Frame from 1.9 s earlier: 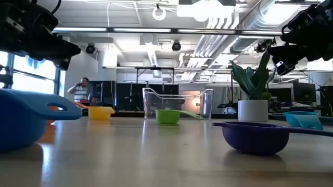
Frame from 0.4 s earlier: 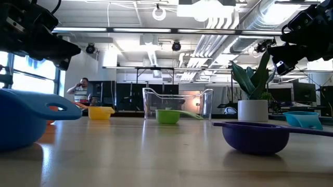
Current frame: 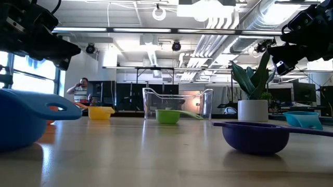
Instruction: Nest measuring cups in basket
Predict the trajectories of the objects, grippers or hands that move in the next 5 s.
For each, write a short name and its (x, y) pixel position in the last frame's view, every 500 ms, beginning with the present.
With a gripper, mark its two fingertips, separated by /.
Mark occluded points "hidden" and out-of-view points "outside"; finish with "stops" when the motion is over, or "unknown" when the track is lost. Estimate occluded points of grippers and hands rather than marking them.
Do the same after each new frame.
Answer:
robot's left gripper: (80, 51)/(78, 49) (80, 51)/(78, 49) (80, 51)/(78, 49) (82, 51)/(80, 50) (90, 49)/(89, 47) (91, 40)/(91, 38) (91, 18)/(91, 16) (94, 10)/(93, 8) (100, 2)/outside (101, 1)/outside (80, 35)/(78, 31)
robot's right gripper: (280, 40)/(267, 51) (280, 40)/(267, 51) (280, 40)/(267, 51) (280, 40)/(267, 51) (280, 40)/(267, 51) (269, 45)/(260, 55) (264, 51)/(257, 60) (258, 46)/(254, 56) (259, 12)/(255, 24) outside/(263, 9) outside

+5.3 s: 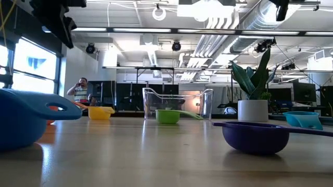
orange measuring cup: (38, 110) (38, 110) (38, 110) (38, 110) (41, 109) (50, 106) (102, 72) (149, 48) (135, 88) (124, 107) (122, 112)
robot's left gripper: (73, 48)/(69, 45) (63, 71)/(57, 69) (56, 86)/(50, 86) (58, 95)/(51, 95) (58, 105)/(52, 105) (57, 105)/(57, 105) (106, 73)/(106, 73) (145, 58)/(145, 58) (133, 96)/(133, 96) (123, 106)/(123, 106) (125, 107)/(125, 106)
robot's right gripper: outside outside outside outside outside outside outside outside outside/(224, 6) outside/(221, 11) outside/(221, 10)

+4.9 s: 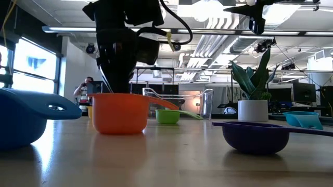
robot's left gripper: (124, 107)/(124, 106) (132, 99)/(133, 96) (135, 74)/(136, 70) (113, 38)/(114, 34) (103, 8)/(105, 5) (100, 4)/(101, 1) (98, 10)/(100, 7) (100, 10)/(101, 6) (100, 10)/(101, 6) (100, 10)/(101, 7) (97, 7)/(98, 3)
robot's right gripper: outside/(221, 10) outside/(221, 10) outside/(224, 1) outside (277, 8)/(282, 23) outside outside outside outside outside outside

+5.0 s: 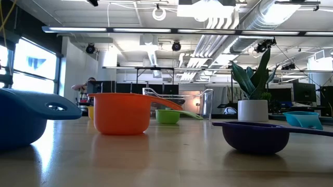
orange measuring cup: (124, 113) (124, 113) (124, 113) (124, 113) (124, 113) (124, 113) (124, 113) (134, 113) (151, 114) (169, 114) (169, 114)
red measuring cup: hidden hidden (300, 26) (222, 6) (202, 4) (232, 8) (234, 10) (228, 9) (225, 8) (223, 6) (205, 26)
robot's left gripper: (97, 7)/(98, 3) outside (92, 5)/outside (93, 11)/(88, 6) (83, 15)/(76, 10) (92, 54)/(87, 51) (95, 82)/(89, 80) (93, 110)/(87, 109) (114, 108)/(107, 106) (133, 92)/(126, 89) (109, 78)/(102, 75)
robot's right gripper: outside outside outside (237, 3)/(237, 3) (213, 9)/(213, 9) (255, 16)/(255, 16) (250, 16)/(250, 16) (247, 17)/(247, 17) (247, 17)/(247, 17) (242, 8)/(242, 8) (214, 20)/(214, 20)

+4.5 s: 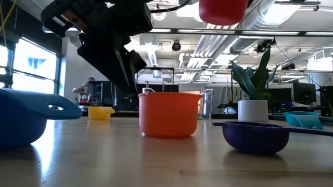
red measuring cup: (223, 6) (205, 26) (187, 46) (169, 66) (169, 75) (170, 84) (172, 94) (172, 110) stops
robot's left gripper: (133, 92)/(126, 89) (109, 78)/(102, 75) (111, 47)/(107, 44) stops
robot's right gripper: (242, 8)/(242, 8) (214, 20)/(214, 20) (188, 54)/(188, 54) (192, 72)/(192, 72) (195, 84)/(195, 84) (195, 84)/(195, 84) (193, 83)/(198, 84) (191, 82)/(199, 84) (199, 101)/(207, 102) (198, 111)/(206, 112) (191, 110)/(199, 111)

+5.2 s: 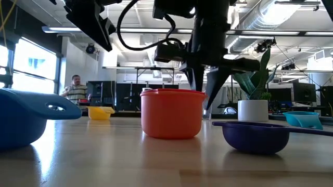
robot's left gripper: (110, 50)/(107, 47) (90, 45)/(86, 42) (71, 30)/(67, 25) (77, 27)/(76, 23) (86, 49)/(88, 48) (95, 61)/(98, 60) (96, 80)/(100, 79) (90, 96)/(95, 96) (88, 104)/(93, 104) (88, 111)/(92, 111) (92, 110)/(92, 110)
robot's right gripper: (197, 109)/(204, 109) (180, 69)/(188, 71) (120, 18)/(127, 25) (110, 17)/(120, 28) (111, 22)/(120, 33) (134, 7)/(140, 17) (149, 21)/(155, 29) (151, 30)/(157, 36) stops

